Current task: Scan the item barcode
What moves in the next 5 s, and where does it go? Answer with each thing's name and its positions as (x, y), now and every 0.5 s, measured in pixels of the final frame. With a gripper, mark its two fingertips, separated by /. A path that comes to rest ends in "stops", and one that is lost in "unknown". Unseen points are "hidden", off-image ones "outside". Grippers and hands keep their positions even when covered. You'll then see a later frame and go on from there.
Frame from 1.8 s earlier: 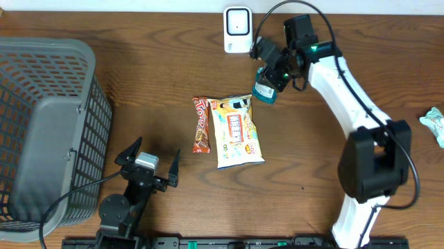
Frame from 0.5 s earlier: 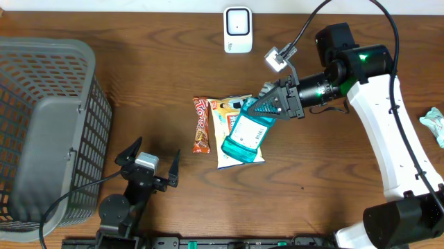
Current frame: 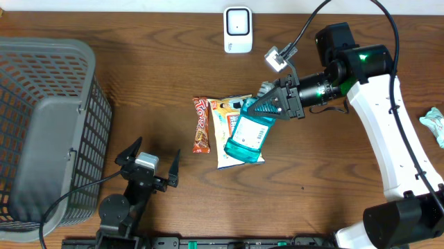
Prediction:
teal mouthwash bottle: (251, 125) (258, 118) (263, 88) (257, 63) (251, 38) (246, 14) (245, 12) (243, 17) (305, 23) hidden (433, 116)
robot's right gripper: (250, 109)/(251, 105) (253, 104)/(256, 98) (255, 71)/(263, 66) (252, 42)/(262, 37) (242, 16)/(251, 11) (230, 7)/(234, 1) (228, 7)/(232, 1) (226, 14)/(229, 8) (281, 12)/(285, 5) (390, 53)/(400, 50) (423, 88)/outside

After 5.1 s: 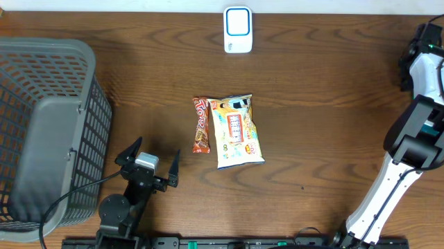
yellow and white snack bag: (236, 131) (236, 131) (236, 131) (236, 130) (237, 129) (239, 115) (241, 102) (262, 109) (282, 116) (280, 110) (262, 96)
robot's right gripper: (421, 87)/outside (383, 30)/(424, 36) (229, 93)/(263, 90) (211, 136)/(237, 126) (231, 133)/(231, 133) (235, 116)/(235, 116) (235, 96)/(235, 96) (260, 82)/(260, 82) (275, 115)/(275, 115) (287, 117)/(287, 117) (281, 97)/(281, 97)

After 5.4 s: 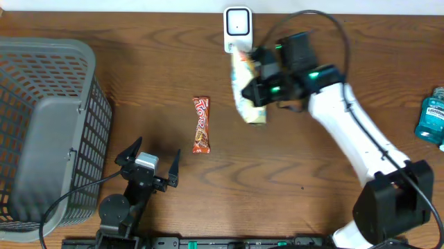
yellow and white snack bag: (248, 84) (224, 42) (237, 20) (242, 20) (280, 24) (317, 28) (371, 62) (410, 87) (415, 89) stops
robot's right gripper: (242, 91)/(242, 91) (225, 47)/(226, 47) (224, 1)/(224, 1) (220, 7)/(220, 7) (221, 19)/(221, 19) (301, 14)/(301, 14) (389, 54)/(390, 54) (416, 77)/(432, 84) (400, 40)/(430, 58) (258, 43)/(282, 50) (187, 112)/(213, 104)

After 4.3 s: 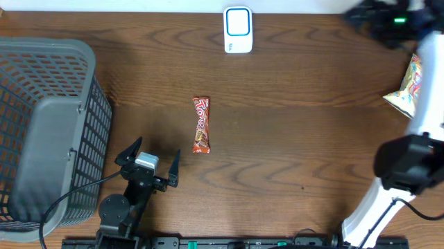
red candy bar: (201, 125) (201, 125) (203, 126) (214, 129) (223, 117) (221, 105) (232, 123) (246, 147) (250, 161) (248, 168) (245, 175)
robot's right gripper: (328, 19)/(352, 33) (196, 95)/(225, 88) (192, 127)/(207, 122) (213, 136)/(213, 136) (220, 117)/(220, 117) (217, 103)/(217, 103) (238, 126)/(238, 126) (259, 154)/(259, 154) (247, 161)/(247, 161) (247, 164)/(247, 164) (243, 177)/(243, 177)

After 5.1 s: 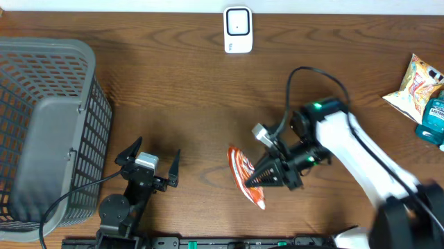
red candy bar: (245, 176) (247, 177) (249, 177) (250, 178) (250, 181) (250, 182) (255, 140) (262, 93) (255, 53) (270, 52) (285, 52)
robot's right gripper: (246, 183)/(246, 183) (266, 194)/(266, 194) (259, 176)/(259, 176) (249, 183)/(249, 183) (249, 188)/(249, 188) (250, 188)/(250, 188) (259, 145)/(259, 145) (260, 94)/(260, 94) (252, 51)/(252, 51) (242, 37)/(242, 37) (245, 53)/(245, 53)

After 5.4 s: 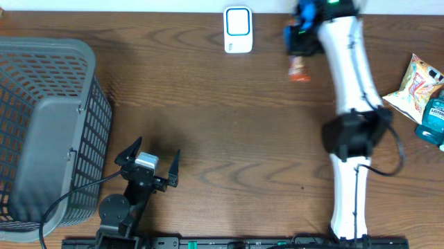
red candy bar: (296, 51) (329, 62) (362, 72) (382, 79) stops
robot's right gripper: (297, 53)/(297, 53) (388, 62)/(388, 62) (399, 73)/(432, 89) outside outside outside (432, 136)/outside (352, 138)/(414, 119) (326, 147)/(378, 129) (318, 144)/(366, 129) (314, 141)/(358, 129)

